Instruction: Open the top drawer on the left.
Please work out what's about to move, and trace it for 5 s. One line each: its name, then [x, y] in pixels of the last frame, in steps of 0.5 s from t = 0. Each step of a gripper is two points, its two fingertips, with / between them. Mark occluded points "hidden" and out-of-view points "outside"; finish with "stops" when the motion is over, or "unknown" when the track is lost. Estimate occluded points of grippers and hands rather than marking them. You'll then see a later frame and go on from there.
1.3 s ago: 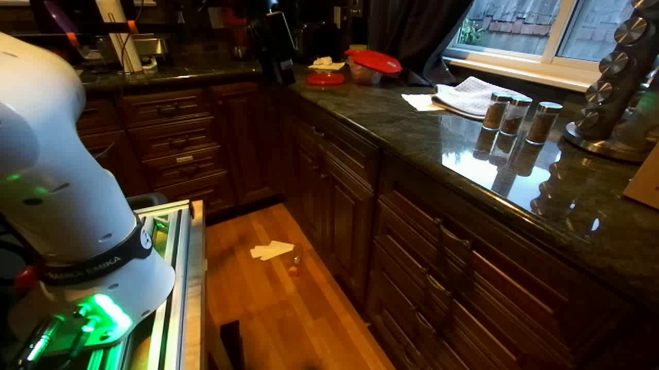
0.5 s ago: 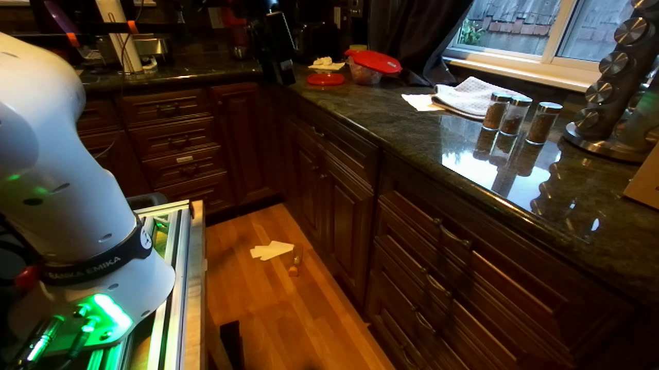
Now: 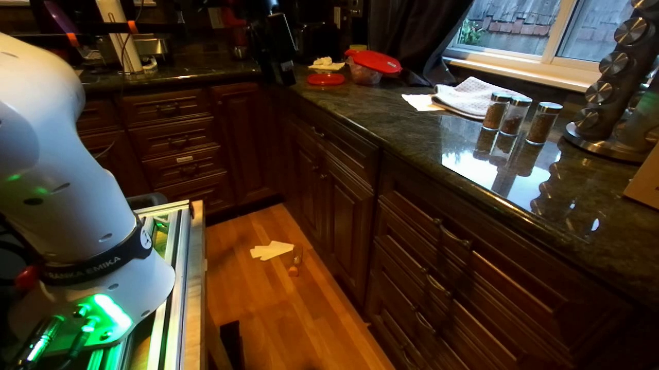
gripper: [293, 86]/[275, 85] [286, 120]/[259, 117] [281, 138]/[249, 136] [293, 134]/[260, 136] [296, 133]/[264, 137] [301, 133]/[273, 142] [311, 123]/[289, 137] [314, 127]/[294, 141] [314, 125]/[294, 140] [321, 129]/[301, 143] [318, 132]/[300, 146]

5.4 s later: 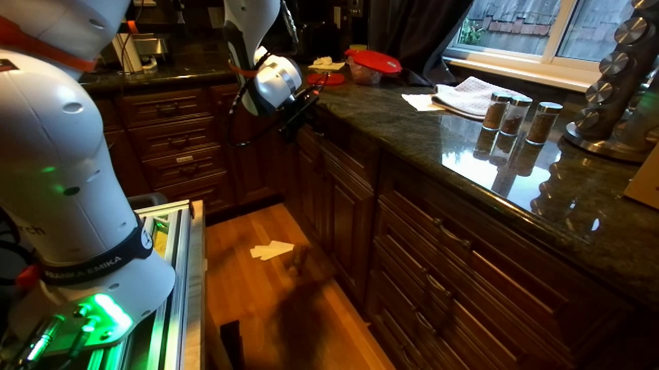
wooden utensil drawer: [334, 140] [334, 140] [334, 140] [334, 140] [333, 140] [330, 142] [323, 145] [314, 147] [308, 148] [303, 150] [300, 151]
gripper: [316, 130]/[300, 145] [319, 131]/[305, 147] [319, 135]/[304, 150] [318, 135]/[301, 149] [315, 135]/[298, 149] [311, 136]/[292, 150] [294, 140]/[275, 154] [278, 143]/[259, 158] [267, 145]/[248, 160] [261, 145]/[243, 161] [252, 145]/[233, 162]

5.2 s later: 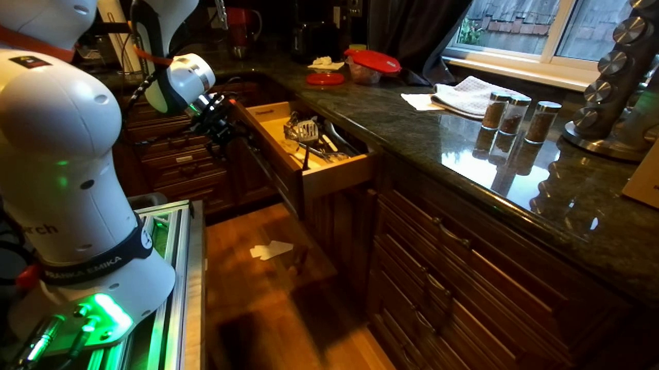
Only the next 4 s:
gripper: [254, 145]/[234, 161] [255, 144]/[236, 161] [252, 141]/[233, 158] [242, 135]/[224, 152] [232, 134]/[211, 151] [227, 133]/[205, 150] [217, 123]/[193, 140] [206, 90]/[182, 106] [196, 73]/[174, 89]

